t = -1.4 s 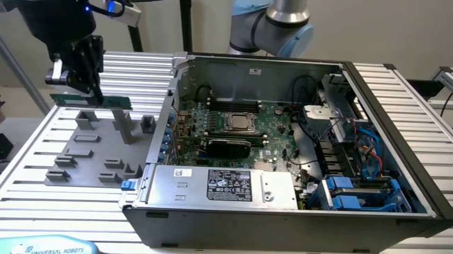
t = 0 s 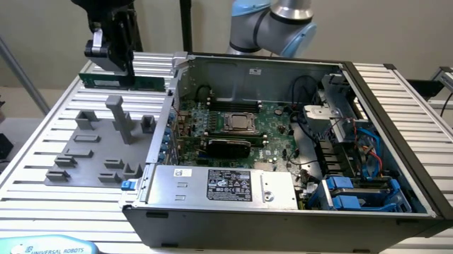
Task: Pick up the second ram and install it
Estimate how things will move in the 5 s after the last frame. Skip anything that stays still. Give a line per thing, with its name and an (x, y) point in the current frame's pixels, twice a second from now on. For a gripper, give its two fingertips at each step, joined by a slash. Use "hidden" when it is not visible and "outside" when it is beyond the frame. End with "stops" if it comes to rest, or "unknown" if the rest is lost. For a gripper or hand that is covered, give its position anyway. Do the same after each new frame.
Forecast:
green RAM stick: (123, 83) (137, 82) (151, 82) (166, 82) (180, 82) (195, 84) (209, 85) (223, 87) (235, 89) (243, 89) (250, 88)
gripper: (130, 82)/(129, 84) (144, 82)/(143, 83) (158, 82)/(158, 83) (172, 82)/(172, 83) (186, 82)/(186, 84) (200, 83)/(200, 85) (214, 85)/(214, 87) (227, 87)/(227, 89) (239, 88)/(240, 90) (250, 89)/(250, 90) (254, 88)/(255, 89)

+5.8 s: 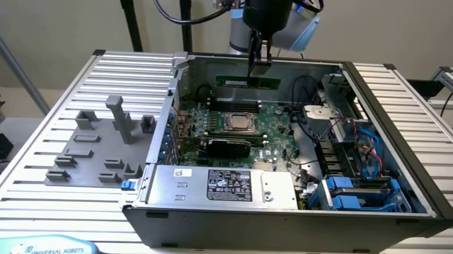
green RAM stick: (248, 83) (242, 83) (239, 86) (239, 91) (238, 95) (238, 100) (238, 104) (238, 107) (238, 110) (238, 113) (237, 116)
gripper: (251, 82)/(252, 84) (245, 82)/(245, 84) (242, 86)/(242, 87) (242, 91)/(242, 92) (242, 97)/(242, 98) (241, 100)/(241, 102) (241, 104)/(241, 105) (242, 107)/(242, 108) (242, 110)/(242, 111) (242, 113)/(242, 114) (241, 116)/(241, 117)

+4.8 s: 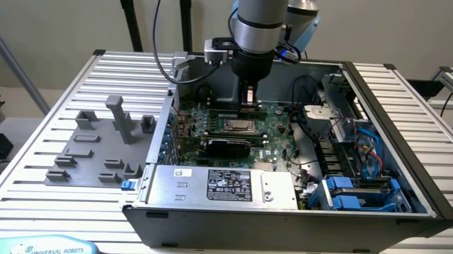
green RAM stick: (238, 115) (237, 118) (237, 120) (237, 121) (237, 121) (237, 121) (237, 123) (237, 126) (237, 129) stops
gripper: (241, 115)/(241, 116) (241, 118)/(241, 119) (240, 121)/(241, 122) (240, 122)/(240, 123) (240, 122)/(240, 123) (240, 122)/(240, 123) (240, 123)/(240, 125) (240, 126)/(240, 127) (239, 129)/(239, 130) stops

